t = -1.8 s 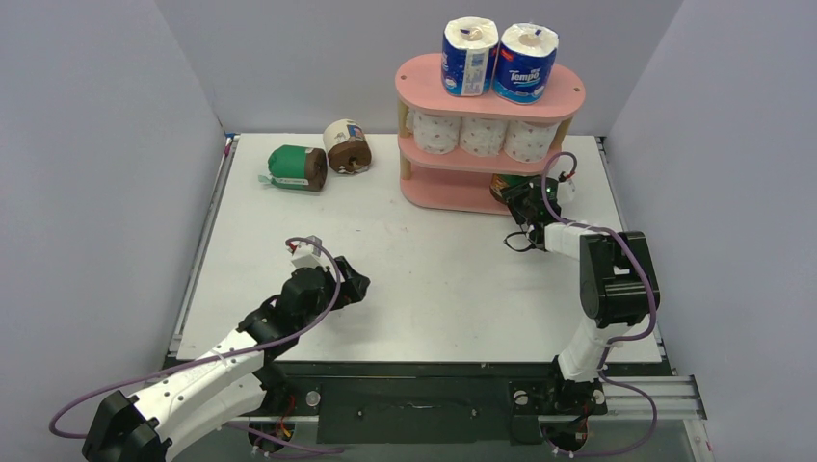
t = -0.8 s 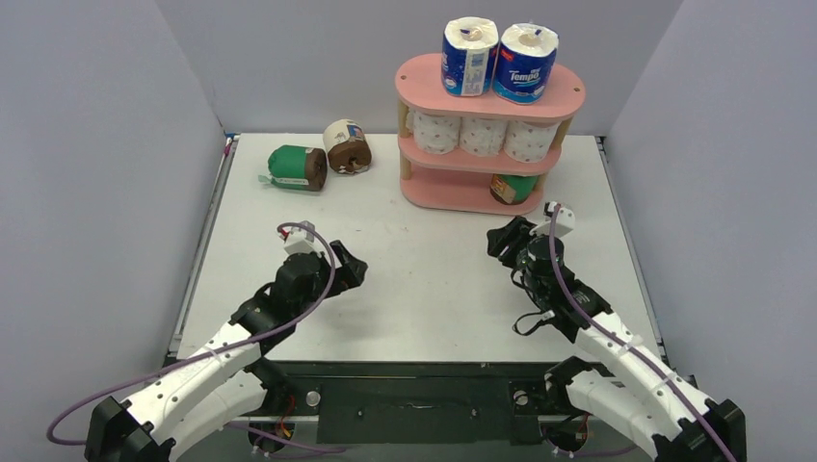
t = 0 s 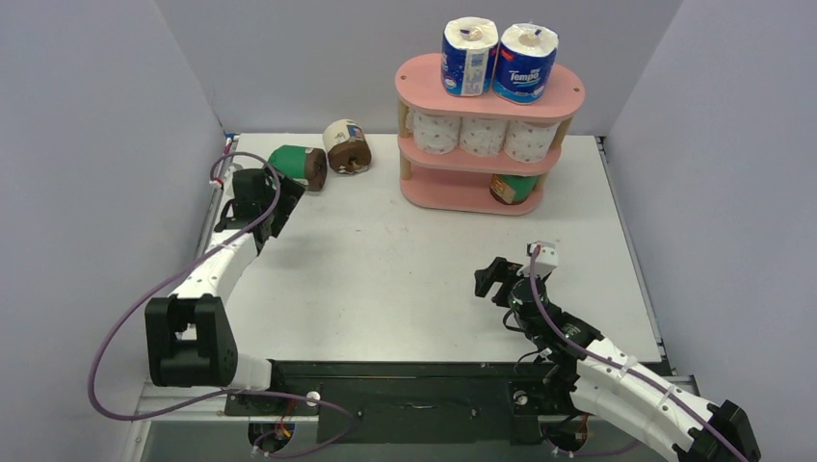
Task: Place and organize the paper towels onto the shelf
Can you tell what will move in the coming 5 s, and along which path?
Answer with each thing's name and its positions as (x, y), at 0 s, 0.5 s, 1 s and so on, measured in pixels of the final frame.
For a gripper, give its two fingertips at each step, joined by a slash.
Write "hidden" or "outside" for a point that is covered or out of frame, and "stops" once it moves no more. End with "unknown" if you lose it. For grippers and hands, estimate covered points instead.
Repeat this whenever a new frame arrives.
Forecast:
green wrapped paper roll: (297, 167) (297, 167) (297, 167) (301, 169) (310, 175) (316, 181) stops
robot's left gripper: (288, 215)/(304, 186) (253, 178)/(264, 150) (266, 177)/(275, 151) (279, 175)/(288, 150) (294, 189)/(302, 164) (295, 199)/(305, 173) (293, 209)/(301, 182) (306, 211)/(312, 185) (304, 203)/(310, 177) stops
robot's right gripper: (477, 272)/(503, 279) (462, 281)/(486, 283) stops

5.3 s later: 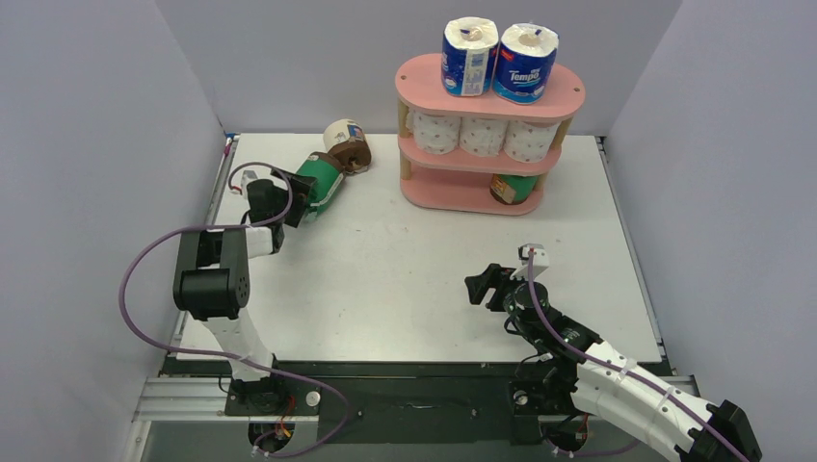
green wrapped paper roll: (318, 182) (318, 182) (319, 183) (317, 185) (330, 197) (383, 232) (407, 263) (410, 274) stops
robot's left gripper: (306, 203)/(315, 179) (312, 190)/(317, 173) (315, 184)/(317, 177) (312, 185)/(314, 179) (317, 195)/(321, 191) (375, 232)/(382, 233) (414, 265)/(420, 270) (418, 268)/(429, 277) (417, 257)/(443, 278) (344, 228)/(381, 231) (324, 264)/(354, 257)
robot's right gripper: (467, 279)/(488, 281) (468, 279)/(489, 281) (469, 279)/(491, 281) (469, 279)/(491, 281) (469, 273)/(491, 275) (485, 265)/(509, 269) (498, 264)/(523, 270) (500, 266)/(528, 274) (499, 266)/(529, 275) (471, 256)/(502, 263) (431, 253)/(461, 254)

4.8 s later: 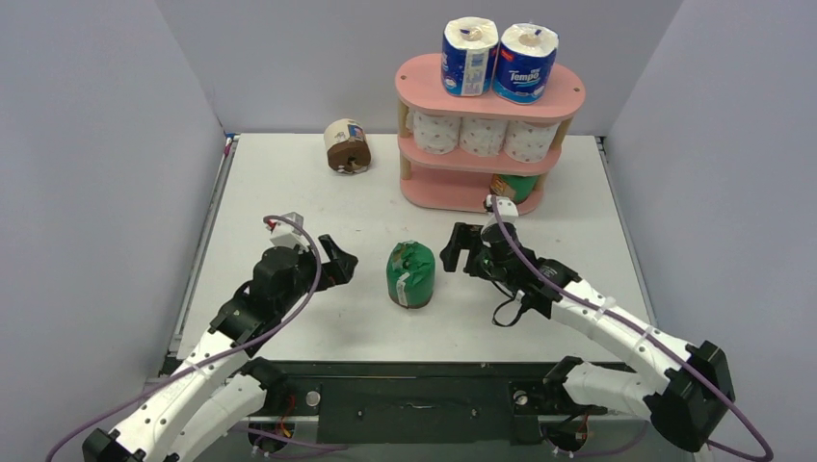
green wrapped paper roll: (410, 274) (410, 274) (410, 274) (414, 274) (434, 256) (483, 225) (485, 211) (482, 203) (481, 199) (477, 196) (474, 195)
robot's left gripper: (325, 264)/(356, 257) (323, 269)/(353, 261) (323, 273)/(352, 264) (325, 277)/(354, 268) (327, 277)/(355, 267) (331, 279)/(358, 268) (335, 281)/(361, 270) (339, 286)/(364, 274) stops
robot's right gripper: (441, 254)/(472, 257) (414, 256)/(442, 255) (412, 264)/(437, 262) (418, 265)/(431, 264) (445, 245)/(454, 246) (499, 219)/(507, 224) (501, 206)/(508, 211) (498, 199)/(505, 204) (496, 192)/(502, 197) (491, 189)/(498, 194) (486, 183)/(494, 191)

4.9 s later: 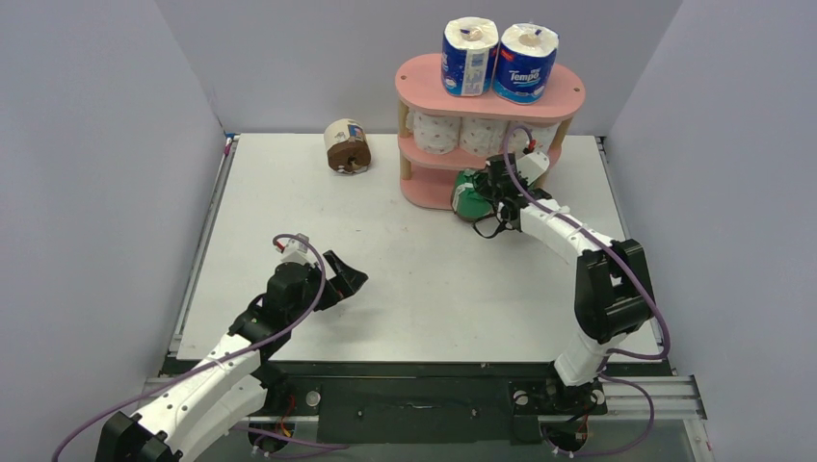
robot's right gripper: (487, 184)/(494, 191) (485, 181)/(495, 191) (484, 180)/(496, 192) (484, 182)/(498, 194) (480, 203)/(497, 211) (484, 219)/(495, 225) (474, 211)/(482, 216) (470, 199)/(478, 205) (472, 195)/(480, 201) (471, 191)/(478, 197) (470, 188)/(477, 194)

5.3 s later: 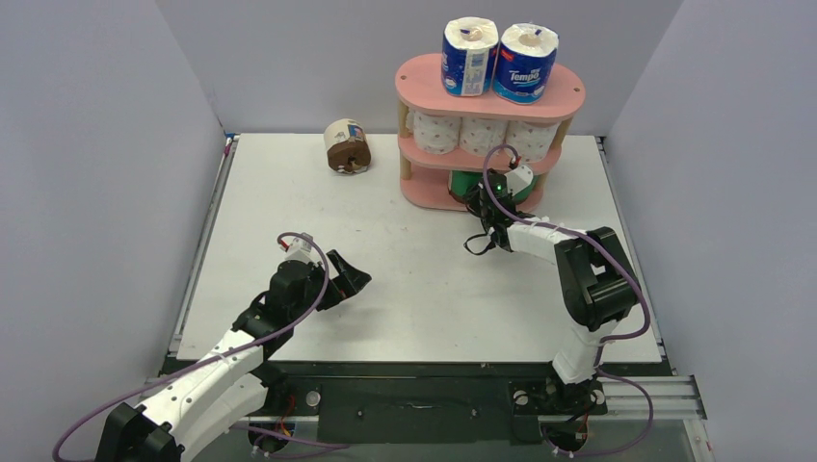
robot's left gripper: (346, 288)/(370, 276) (346, 288)/(370, 276) (344, 288)/(368, 275) (330, 250)/(354, 231) (311, 210)/(327, 184) (330, 175)/(338, 150) (352, 165)/(355, 140) (351, 159)/(351, 135) (351, 153)/(351, 133) (345, 150)/(345, 139) (339, 152)/(339, 146)
robot's right gripper: (470, 188)/(477, 194) (470, 189)/(478, 196) (461, 210)/(476, 216) (472, 247)/(489, 254) (468, 257)/(486, 261) (467, 261)/(485, 264) (473, 257)/(492, 260) (477, 260)/(495, 263) (482, 261)/(501, 265) stops

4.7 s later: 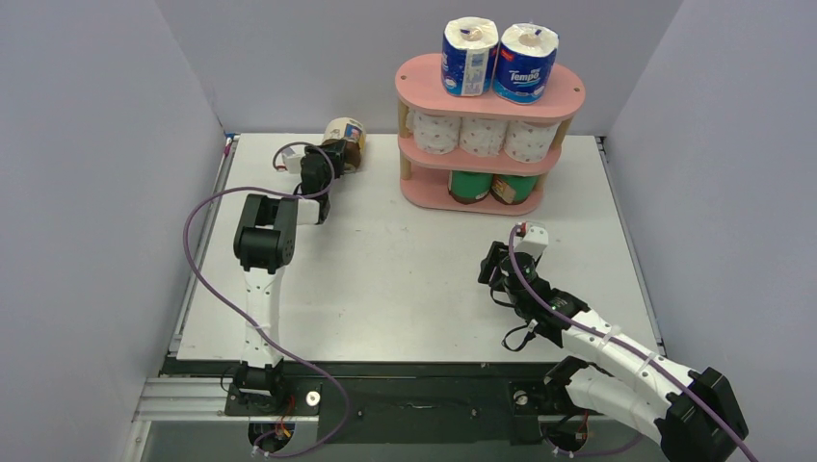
brown and cream wrapped paper roll: (343, 145) (331, 161) (358, 201) (385, 243) (410, 275) (419, 281) stops
robot's left gripper: (344, 148)/(344, 140) (331, 162)/(331, 156) (345, 201)/(345, 195) (379, 248)/(381, 243) (402, 281)/(405, 277) (407, 289)/(414, 279) (395, 285)/(411, 274) (366, 279)/(390, 270) (335, 271)/(362, 259) (362, 280)/(385, 274) (370, 290)/(392, 284)
robot's right gripper: (484, 262)/(502, 266) (483, 262)/(501, 266) (480, 263)/(498, 266) (469, 256)/(487, 258) (466, 257)/(480, 261) (471, 259)/(488, 265) (479, 256)/(501, 265) (491, 250)/(512, 259) (488, 250)/(506, 257) (457, 259)/(470, 265) (429, 268)/(442, 270)

